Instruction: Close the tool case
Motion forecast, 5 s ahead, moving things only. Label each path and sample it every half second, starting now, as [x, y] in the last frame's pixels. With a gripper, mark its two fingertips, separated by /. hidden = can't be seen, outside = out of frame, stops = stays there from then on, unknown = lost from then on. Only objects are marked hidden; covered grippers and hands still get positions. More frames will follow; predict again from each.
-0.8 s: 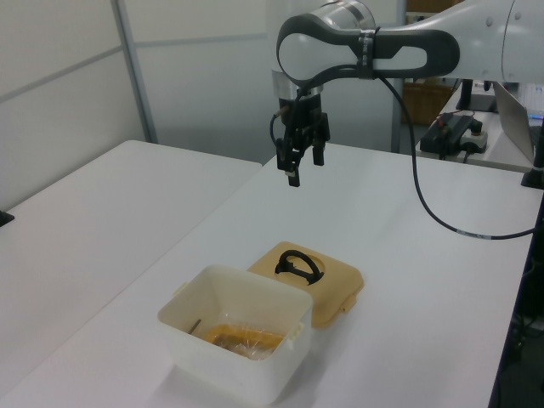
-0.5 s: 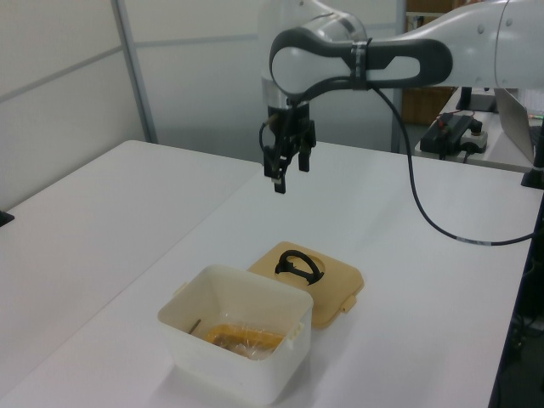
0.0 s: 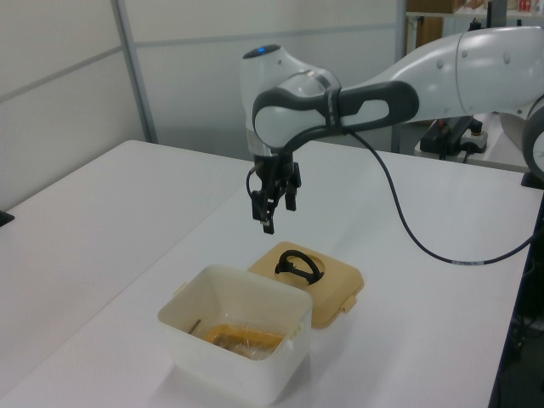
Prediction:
tan case lid with black handle: [303, 283] [303, 283] [303, 283] [303, 283] [303, 280] [309, 263] [313, 230] [300, 218] [277, 235] [258, 269] [249, 302]
gripper: [291, 212]/[270, 234] [295, 234]/[275, 256] [303, 244]/[284, 267] [303, 251]/[290, 267] [300, 257]/[297, 260] [306, 242]/[303, 244] [312, 201]/[310, 204] [303, 188]/[300, 190] [275, 207]/[272, 209] [254, 236]/[251, 239] [246, 267]/[243, 271]

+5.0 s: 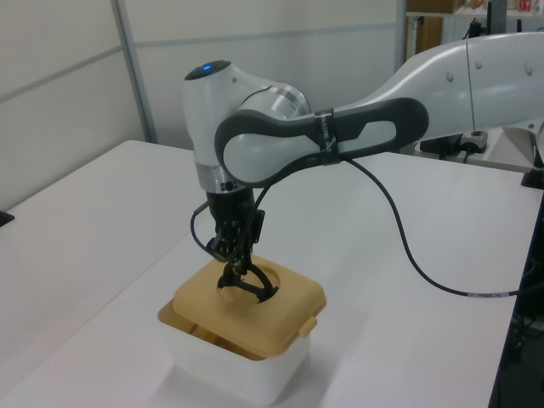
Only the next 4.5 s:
gripper: [246, 269]/[242, 272] [242, 274]/[239, 278] [241, 273]/[237, 276] [236, 268]/[228, 275] [242, 258]/[216, 281] [249, 236]/[219, 265] [302, 180]/[274, 206] [337, 152]/[311, 173] [347, 145]/[322, 165] [345, 145]/[321, 166]

